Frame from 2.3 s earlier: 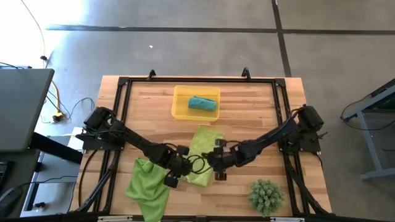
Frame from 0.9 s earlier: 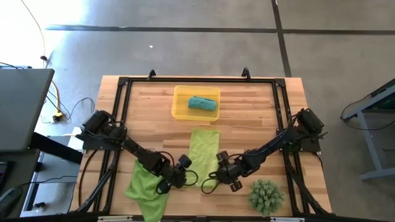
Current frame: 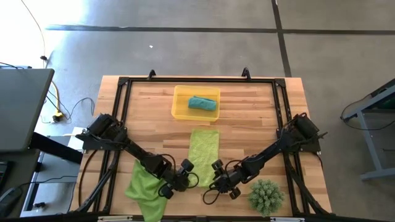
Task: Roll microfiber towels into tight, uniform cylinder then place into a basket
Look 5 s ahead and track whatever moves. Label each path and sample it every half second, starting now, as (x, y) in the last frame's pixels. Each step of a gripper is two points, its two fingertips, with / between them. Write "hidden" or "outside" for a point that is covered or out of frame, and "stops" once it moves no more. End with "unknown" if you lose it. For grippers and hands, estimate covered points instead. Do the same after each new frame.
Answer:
lime green folded towel: (202, 158) (206, 160) (207, 161) (207, 161) (207, 160) (209, 158) (210, 156) stops
robot's left gripper: (189, 181)/(187, 184) (189, 181)/(187, 185) (188, 178)/(186, 182) (192, 180)/(190, 184) (193, 181)/(190, 185) (198, 183)/(194, 186) (202, 182)/(198, 185) (211, 173)/(209, 177) stops
robot's right gripper: (217, 186)/(213, 179) (217, 185)/(216, 184) (215, 185)/(215, 185) (215, 184)/(215, 184) (218, 181)/(218, 181) (223, 173)/(223, 173) (225, 172)/(225, 172) (226, 171)/(226, 171) (227, 171)/(228, 171) (226, 180)/(226, 175) (226, 178)/(224, 172)

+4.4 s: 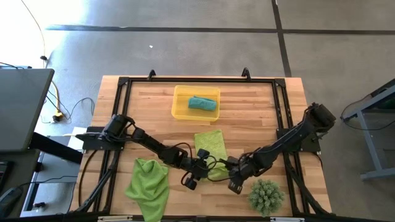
lime green folded towel: (212, 155) (212, 155) (212, 155) (212, 155) (213, 155) (213, 156) (214, 156) (210, 157) (206, 157) (201, 155) (201, 157)
robot's left gripper: (209, 171)/(207, 176) (209, 171)/(207, 176) (209, 172)/(207, 176) (212, 172)/(211, 177) (205, 169)/(203, 174) (202, 177)/(200, 182) (203, 173)/(200, 181) (203, 167)/(201, 175) (196, 183)/(196, 184) (193, 177)/(193, 178) (191, 174)/(191, 175)
robot's right gripper: (230, 180)/(232, 176) (225, 179)/(224, 173) (228, 177)/(226, 168) (230, 179)/(229, 174) (230, 175)/(230, 175) (228, 176)/(228, 176) (226, 174)/(226, 174) (225, 174)/(225, 174) (222, 179)/(222, 179) (217, 175)/(217, 175) (216, 176)/(217, 176)

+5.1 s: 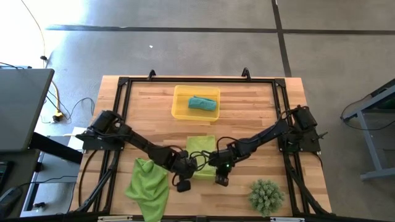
robot's right gripper: (216, 179)/(216, 178) (212, 178)/(212, 178) (209, 168)/(210, 166) (215, 174)/(214, 168) (208, 175)/(207, 169) (209, 177)/(207, 172) (208, 179)/(207, 173) (209, 174)/(208, 165) (213, 172)/(213, 163) (209, 177)/(208, 168) (211, 175)/(210, 168)

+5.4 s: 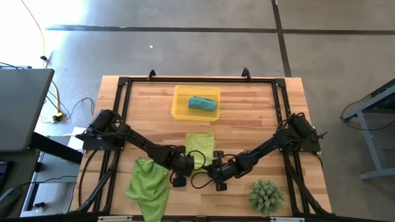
robot's left gripper: (186, 166)/(186, 171) (183, 172)/(182, 178) (189, 168)/(188, 174) (191, 166)/(189, 171) (188, 167)/(187, 172) (187, 179)/(187, 179) (187, 176)/(187, 177) (188, 167)/(189, 167) (186, 168)/(186, 168) (185, 169)/(186, 169) (186, 171)/(186, 171)
robot's right gripper: (211, 174)/(211, 168) (211, 174)/(211, 168) (211, 174)/(211, 168) (210, 174)/(211, 168) (210, 174)/(211, 168) (211, 177)/(211, 176) (209, 181)/(209, 181) (210, 174)/(210, 174) (212, 178)/(211, 173) (209, 179)/(207, 173) (209, 175)/(207, 168)

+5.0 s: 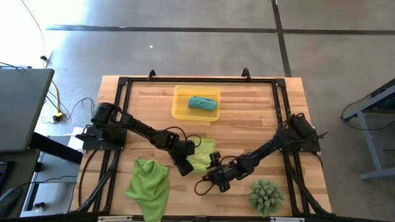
lime green folded towel: (201, 156) (197, 158) (197, 159) (198, 159) (199, 159) (199, 160) (199, 161) (199, 163) stops
robot's left gripper: (186, 171)/(186, 171) (186, 176)/(186, 177) (174, 173)/(174, 174) (180, 158)/(180, 159) (182, 165)/(181, 172) (189, 175)/(188, 182) (189, 168)/(187, 175) (186, 173)/(185, 179) (184, 176)/(185, 183) (186, 175)/(187, 181) (188, 174)/(189, 180)
robot's right gripper: (209, 175)/(207, 168) (209, 171)/(209, 170) (211, 173)/(211, 172) (212, 175)/(212, 174) (214, 176)/(214, 176) (212, 174)/(212, 174) (207, 176)/(207, 176) (209, 179)/(210, 177) (212, 178)/(211, 175) (208, 187)/(205, 180) (208, 184)/(205, 176)

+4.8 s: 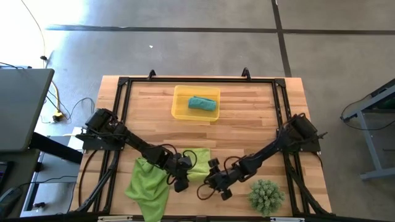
lime green folded towel: (197, 165) (196, 163) (196, 163) (197, 170) (198, 175) (197, 169) (196, 163) stops
robot's left gripper: (186, 174)/(188, 180) (188, 174)/(189, 180) (189, 179)/(189, 185) (185, 179)/(184, 185) (185, 181)/(184, 189) (189, 171)/(189, 179) (189, 172)/(189, 176) stops
robot's right gripper: (208, 186)/(205, 178) (211, 178)/(209, 171) (211, 173)/(210, 167) (212, 172)/(212, 172) (213, 180)/(213, 180) (209, 171)/(209, 171) (209, 170)/(210, 170) (209, 167)/(209, 166) (209, 172)/(208, 170) (209, 174)/(207, 168) (209, 173)/(207, 167)

